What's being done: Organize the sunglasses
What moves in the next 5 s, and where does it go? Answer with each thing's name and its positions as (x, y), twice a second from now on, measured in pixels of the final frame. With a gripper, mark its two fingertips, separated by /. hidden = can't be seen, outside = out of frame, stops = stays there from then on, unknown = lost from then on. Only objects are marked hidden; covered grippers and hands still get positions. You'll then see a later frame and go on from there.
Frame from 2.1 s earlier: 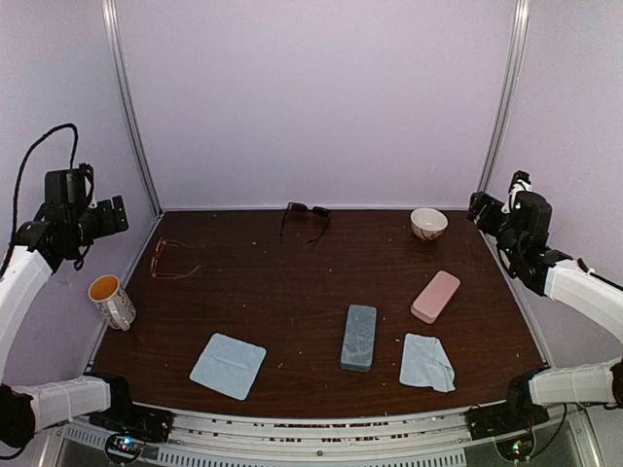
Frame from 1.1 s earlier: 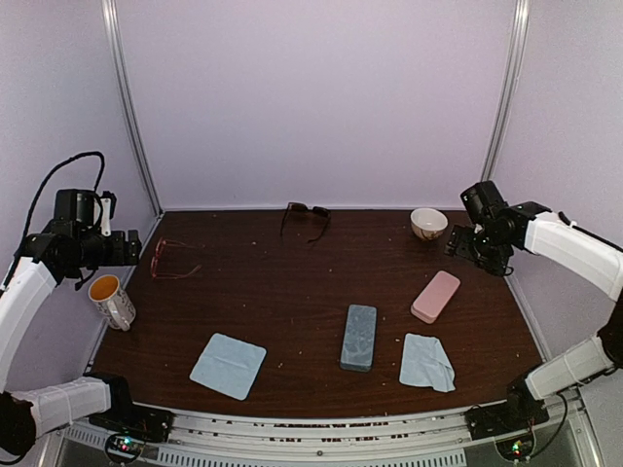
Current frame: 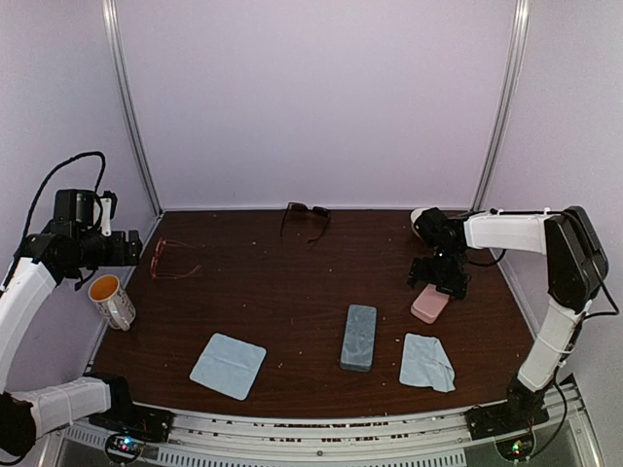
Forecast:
pink glasses case: (435, 297) (435, 297) (435, 296) (422, 270) (398, 233) (364, 204) (334, 201) (314, 215) (298, 229) (288, 233) (287, 228)
robot's left gripper: (105, 247)/(141, 246) (106, 247)/(142, 247) (107, 247)/(143, 247) (108, 248)/(144, 248) (118, 222)/(151, 215) (172, 180)/(195, 173) (210, 181)/(223, 180) (210, 188)/(224, 182) (232, 198)/(244, 200) (247, 216)/(256, 227) (254, 227)/(259, 237)
robot's right gripper: (415, 286)/(450, 298) (417, 289)/(450, 300) (421, 293)/(447, 301) (416, 276)/(442, 282) (389, 235)/(410, 240) (360, 207)/(375, 209) (328, 219)/(346, 204) (316, 235)/(336, 204) (304, 245)/(313, 209) (296, 262)/(303, 225) (292, 253)/(301, 216)

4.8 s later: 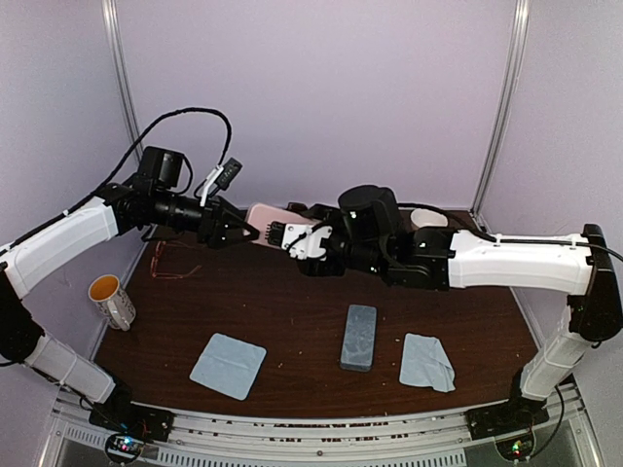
pink glasses case: (288, 230) (286, 224) (285, 223) (283, 241) (280, 252) (280, 266) (287, 284) (292, 289) (296, 289) (319, 261) (323, 215)
robot's left gripper: (251, 223)/(258, 235) (256, 229)/(259, 235) (256, 226)/(259, 230) (255, 240)/(257, 247) (248, 248)/(249, 262) (246, 257)/(244, 274) (257, 265)/(253, 282) (262, 270)/(257, 286) (265, 266)/(257, 293) (271, 235)/(262, 288) (255, 179)/(268, 218)
robot's right gripper: (293, 255)/(302, 217) (290, 251)/(300, 214) (291, 242)/(314, 194) (343, 207)/(363, 169) (333, 249)/(335, 221) (325, 266)/(320, 250) (321, 294)/(309, 277) (312, 300)/(301, 286) (313, 301)/(303, 290) (333, 272)/(331, 261) (331, 226)/(338, 215)

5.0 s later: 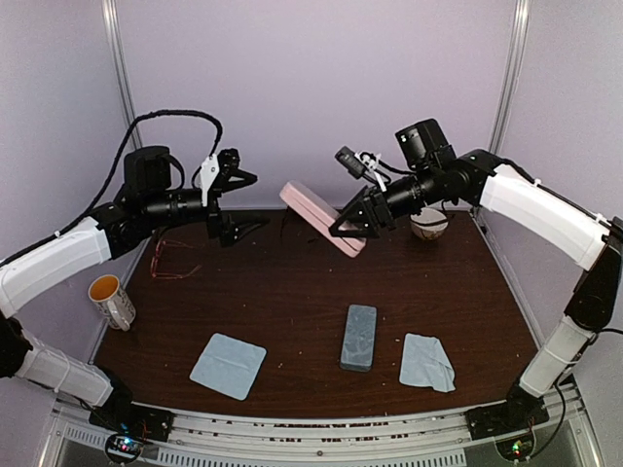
pink glasses case: (322, 219) (331, 163) (311, 168) (297, 174) (290, 179) (292, 181) (297, 186) (302, 188) (307, 185) (312, 183) (316, 199)
robot's left gripper: (257, 181)/(269, 221) (258, 172)/(270, 195) (269, 173)/(278, 180) (272, 169)/(278, 173) (276, 175)/(281, 177) (278, 180)/(284, 182) (280, 185)/(288, 188) (276, 184)/(287, 188) (272, 192)/(286, 195) (270, 195)/(287, 201) (241, 175)/(261, 198)
robot's right gripper: (331, 230)/(338, 219) (329, 174)/(344, 173) (308, 174)/(325, 171) (292, 191)/(309, 184) (287, 197)/(305, 187) (290, 201)/(308, 191) (295, 206)/(314, 195) (302, 200)/(322, 189) (297, 197)/(313, 184) (302, 197)/(320, 186) (330, 199)/(346, 194)

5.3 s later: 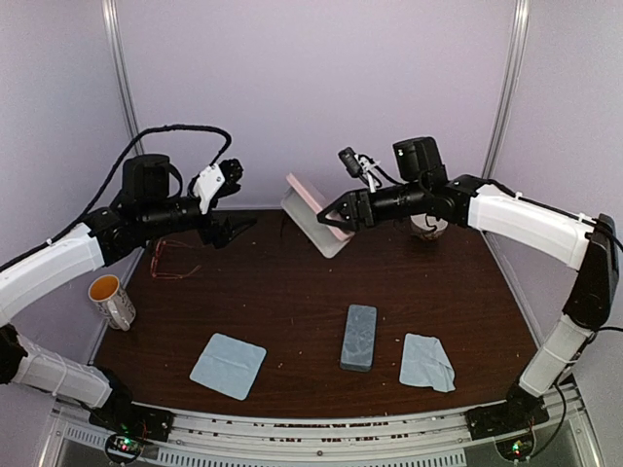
pink glasses case: (317, 216) (302, 271) (295, 297) (297, 306) (295, 304) (293, 295) (293, 276) (286, 274) (285, 276) stops
robot's left gripper: (240, 189)/(257, 221) (252, 225)/(256, 265) (271, 268)/(268, 289) (273, 280)/(272, 287) (269, 281)/(268, 287) (276, 266)/(276, 272) (269, 261)/(272, 264) (263, 271)/(267, 273) (262, 274)/(267, 276) (260, 275)/(269, 277) (254, 260)/(272, 266)
robot's right gripper: (319, 218)/(333, 214) (304, 270)/(316, 265) (298, 292)/(308, 284) (302, 301)/(310, 293) (307, 287)/(321, 275) (348, 241)/(374, 240) (369, 227)/(401, 234) (370, 227)/(401, 238) (369, 231)/(400, 242) (369, 234)/(400, 245) (371, 242)/(403, 251)

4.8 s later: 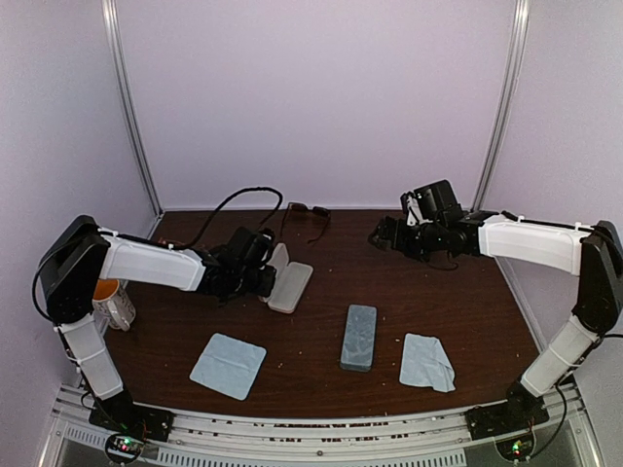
blue-gray glasses case: (358, 338) (358, 338) (358, 338) (358, 338) (358, 337) (357, 336) (360, 330) (379, 283) (380, 280) (381, 276) (383, 273)
robot's left gripper: (259, 273)/(270, 277) (236, 222)/(273, 234) (205, 209)/(243, 219) (203, 223)/(240, 235) (204, 225)/(240, 237) (204, 227)/(241, 239) (204, 228)/(241, 240) (200, 230)/(237, 241) (197, 235)/(234, 246) (195, 246)/(231, 256) (197, 245)/(232, 257)
robot's right gripper: (370, 238)/(401, 249) (364, 260)/(399, 264) (345, 310)/(386, 309) (338, 328)/(379, 327) (343, 325)/(373, 324) (340, 328)/(373, 325) (342, 322)/(371, 319) (366, 263)/(393, 262) (372, 258)/(396, 256) (369, 261)/(398, 259) (382, 242)/(415, 240)

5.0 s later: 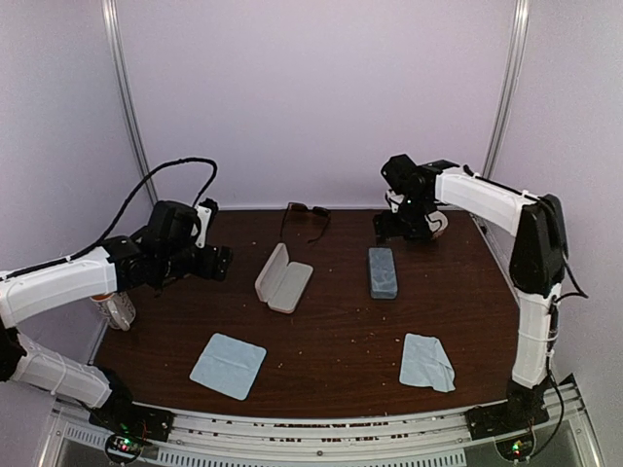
wrinkled light blue cloth: (426, 363) (426, 363) (426, 363) (426, 363) (424, 360) (403, 353) (359, 340) (333, 331) stops
robot's left gripper: (196, 245)/(232, 256) (208, 239)/(241, 252) (211, 244)/(244, 258) (213, 248)/(245, 263) (215, 250)/(246, 263) (216, 250)/(247, 264) (218, 254)/(247, 268) (220, 259)/(249, 274) (225, 259)/(253, 275) stops
robot's right gripper: (380, 243)/(412, 241) (408, 293)/(439, 292) (392, 329)/(413, 328) (401, 342)/(412, 342) (405, 341)/(406, 341) (371, 338)/(372, 338) (328, 326)/(329, 326) (308, 312)/(315, 310) (324, 305)/(334, 302) (326, 315)/(334, 312) (323, 320)/(329, 317)

